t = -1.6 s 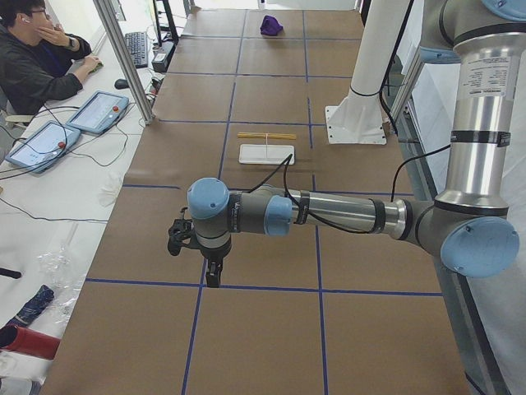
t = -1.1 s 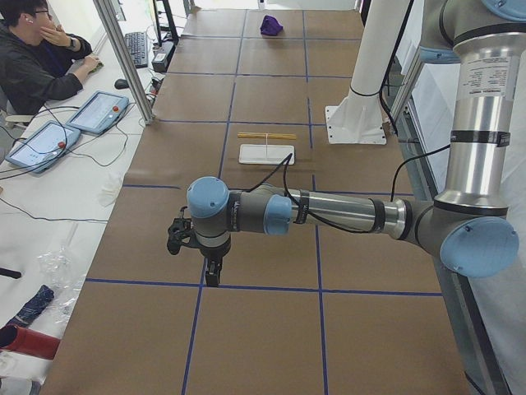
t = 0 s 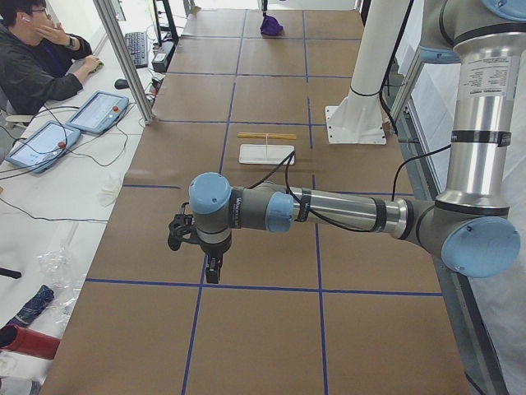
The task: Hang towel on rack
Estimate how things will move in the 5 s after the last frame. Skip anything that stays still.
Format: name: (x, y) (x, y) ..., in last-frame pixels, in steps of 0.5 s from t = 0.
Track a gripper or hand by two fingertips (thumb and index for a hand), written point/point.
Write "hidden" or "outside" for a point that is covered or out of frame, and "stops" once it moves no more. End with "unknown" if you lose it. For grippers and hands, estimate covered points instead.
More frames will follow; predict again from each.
purple towel: (271, 26) (270, 26) (269, 26) (267, 26) (254, 23) (234, 18) (227, 27) (219, 37) (220, 40) (228, 38) (233, 37)
robot's left gripper: (216, 278)/(221, 249) (215, 277)/(221, 248) (215, 277)/(221, 247) (214, 276)/(220, 247) (203, 265)/(211, 236) (187, 239)/(196, 212) (179, 196)/(187, 170) (189, 165)/(195, 140) (195, 135)/(196, 110) (213, 113)/(208, 89) (228, 100)/(217, 79)
robot's right gripper: (264, 20)/(263, 15) (271, 28)/(269, 23) (272, 30)/(270, 26) (264, 27)/(264, 26) (249, 18)/(249, 17) (228, 6)/(228, 6) (215, 7)/(215, 7) (211, 21)/(211, 22) (215, 20)/(215, 21) (227, 18)/(227, 19) (231, 18)/(231, 19)

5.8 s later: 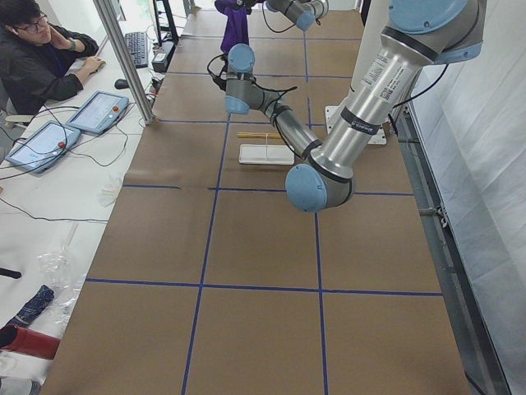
robot's left gripper: (246, 81)/(229, 65) (248, 71)/(229, 58) (250, 63)/(231, 50) (250, 61)/(232, 49) (252, 56)/(235, 43) (252, 56)/(235, 43) (249, 52)/(239, 44) (245, 47)/(244, 46) (244, 46)/(243, 46) stops
robot's right gripper: (233, 10)/(233, 12) (234, 9)/(234, 11) (235, 9)/(234, 11) (235, 10)/(235, 11) (235, 10)/(235, 11) (236, 10)/(236, 11) (236, 10)/(236, 11) (236, 10)/(236, 12) outside/(238, 14) outside/(241, 16) outside/(243, 14)

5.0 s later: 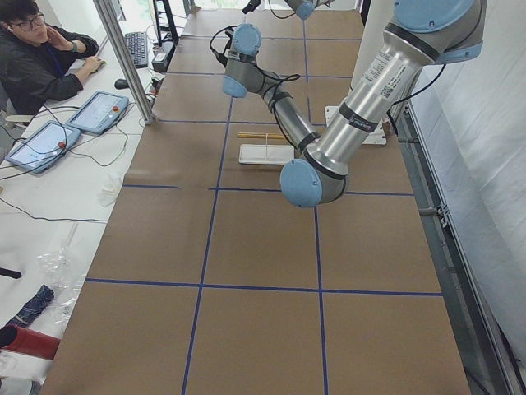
purple towel: hidden hidden hidden (248, 83) (253, 95) (257, 107) (257, 115) (255, 123) (253, 131) (253, 135) (254, 138)
hand on the left: (50, 34)/(45, 26) (51, 39)/(46, 31) (52, 43)/(46, 36) (54, 47)/(47, 40) (57, 40)/(44, 39) (61, 34)/(42, 37) (62, 34)/(42, 38) (63, 36)/(43, 40) (63, 37)/(44, 41) stops
robot's left gripper: (241, 45)/(240, 44) (247, 43)/(247, 42) (247, 49)/(247, 48) (248, 63)/(248, 62) (254, 74)/(254, 73) (259, 88)/(258, 87) (259, 109)/(259, 108) (258, 123)/(258, 122) (258, 132)/(258, 131) (257, 144)/(257, 143) (257, 152)/(256, 146)
robot's right gripper: outside/(243, 13) (239, 3)/(237, 12) (236, 11)/(236, 16) (230, 9)/(233, 9) (233, 9)/(236, 2) (241, 11)/(242, 0) (251, 10)/outside stops

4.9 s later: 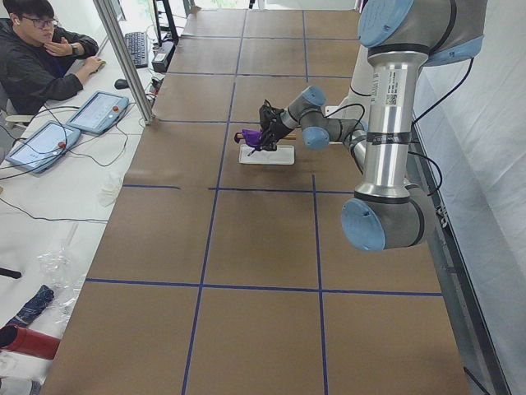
hand on the left: (63, 38)/(44, 44) (63, 39)/(44, 45) (58, 38)/(38, 43) (38, 28)/(19, 32) (19, 18)/(0, 22) outside outside outside outside outside outside
hand on the right: (95, 58)/(104, 62) (95, 58)/(104, 62) (93, 57)/(102, 61) (85, 56)/(95, 57) (77, 55)/(88, 53) outside outside outside outside outside outside
robot's left gripper: (257, 149)/(257, 147) (259, 154)/(258, 138) (253, 154)/(254, 136) (237, 171)/(240, 153) (213, 206)/(220, 187) (204, 252)/(213, 228) (206, 275)/(213, 248) (206, 279)/(212, 250) (215, 288)/(219, 259) (221, 289)/(224, 259) (221, 288)/(224, 259)
robot's right gripper: (250, 11)/(250, 2) (250, 11)/(250, 2) (252, 14)/(252, 4) (260, 19)/(261, 10) (265, 15)/(265, 9) (267, 12)/(267, 7) (267, 12)/(267, 7) (267, 12)/(267, 7) (267, 12)/(267, 7) (267, 12)/(267, 7) (261, 11)/(262, 6)

